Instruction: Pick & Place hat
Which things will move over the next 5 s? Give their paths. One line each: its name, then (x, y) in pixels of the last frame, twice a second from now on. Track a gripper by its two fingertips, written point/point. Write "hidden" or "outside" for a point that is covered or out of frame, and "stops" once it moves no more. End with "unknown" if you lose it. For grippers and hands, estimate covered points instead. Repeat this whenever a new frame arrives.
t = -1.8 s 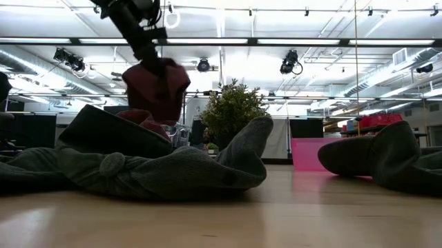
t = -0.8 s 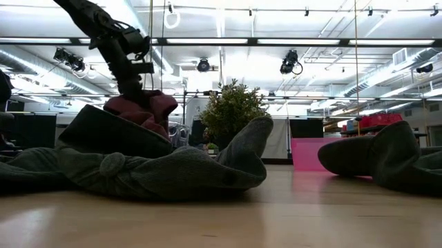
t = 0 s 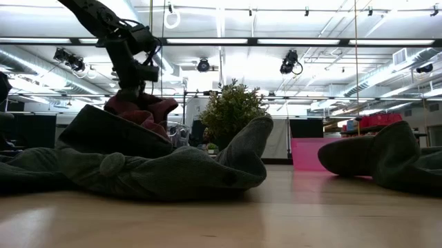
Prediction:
maroon cap: (141, 118) (141, 124) (137, 127) (136, 124) stops
dark green cap: (394, 158) (394, 158) (394, 158) (394, 158) (394, 158) (394, 158) (394, 158) (394, 158) (394, 158) (397, 159) (398, 141)
robot's left gripper: (142, 108)/(142, 108) (141, 126)/(141, 126) (134, 126)/(134, 126) (137, 117)/(136, 120) (134, 113)/(132, 113) (131, 92)/(128, 98) (142, 63)/(132, 54) (146, 43)/(119, 21) (135, 67)/(100, 50) (139, 68)/(106, 57) (139, 69)/(106, 57)
robot's right gripper: outside outside outside outside outside outside outside/(251, 0) (280, 42)/(287, 53) (327, 123)/(340, 123) (339, 146)/(357, 144) (360, 160)/(362, 159)

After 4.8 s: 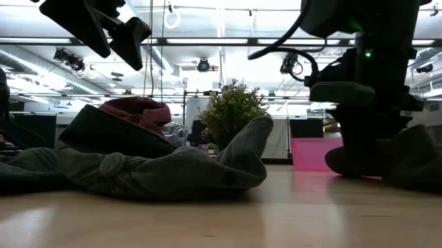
dark green cap: (402, 160) (393, 112) (375, 66) (322, 23) (272, 1) hidden (283, 0) (274, 0) (258, 0) (241, 0) (224, 11)
robot's left gripper: (139, 69)/(106, 57) (138, 69)/(106, 57) (138, 69)/(106, 57) (173, 42)/(150, 48) outside/(188, 5) outside/(174, 2) outside outside outside outside outside
robot's right gripper: (351, 167)/(367, 164) (370, 118)/(370, 118) (337, 34)/(338, 34) outside outside outside outside outside outside outside outside

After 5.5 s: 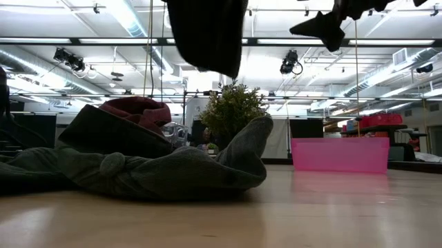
dark green cap: (207, 24) (204, 25) (202, 25) (207, 26) (216, 27) (240, 26) (266, 32) (307, 71) (323, 104) (326, 124) (331, 135)
robot's right gripper: outside/(292, 31) outside outside outside outside outside outside (318, 38)/(318, 38) (327, 76)/(328, 76) (328, 101)/(328, 101) (334, 121)/(334, 121)

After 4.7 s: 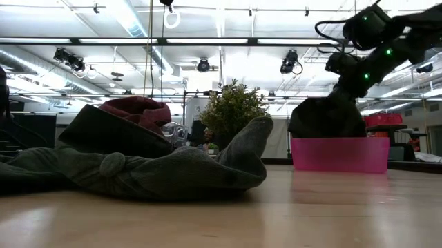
dark green cap: (327, 130) (334, 139) (336, 140) stops
robot's left gripper: outside outside outside outside outside outside outside/(200, 7) (187, 14)/(188, 22) (133, 77)/(133, 68) (86, 135)/(79, 124) (85, 152)/(77, 152)
robot's right gripper: (327, 105)/(327, 105) (338, 125)/(338, 125) (333, 122)/(333, 122) (343, 128)/(343, 128) (342, 132)/(345, 131) (328, 119)/(342, 116) (317, 96)/(326, 97) (317, 76)/(318, 87) (311, 74)/(310, 87) (312, 80)/(310, 94) (309, 75)/(307, 89)

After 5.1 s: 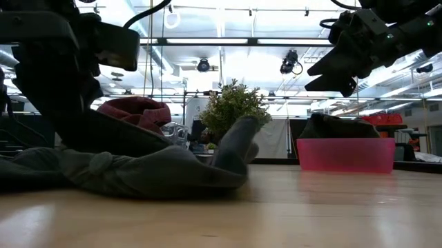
dark green cap: (156, 158) (173, 123) (189, 87) (194, 55) (190, 27) (194, 12) (203, 6) (215, 1) (235, 1) (270, 8) (289, 12)
robot's left gripper: (83, 152)/(79, 152) (125, 101)/(125, 101) (176, 38)/(176, 38) (183, 42)/(183, 42) outside outside outside outside outside outside outside
robot's right gripper: (309, 74)/(306, 88) (308, 73)/(307, 88) (305, 54)/(301, 71) (308, 28)/(301, 50) (312, 11)/(301, 32) outside outside outside outside outside outside

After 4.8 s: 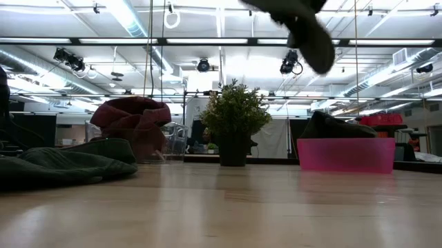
dark green cap: (294, 12) (282, 11) (270, 9) (259, 10) (254, 14) (251, 15) (249, 17) (251, 23) (252, 28) (252, 34) (252, 38)
robot's left gripper: outside outside outside outside outside outside/(253, 5) outside/(242, 10) (235, 8)/(235, 9) (235, 1)/(236, 1) (240, 2)/(240, 2) (242, 3)/(242, 3)
robot's right gripper: outside outside/(311, 1) outside outside outside outside outside outside outside outside outside

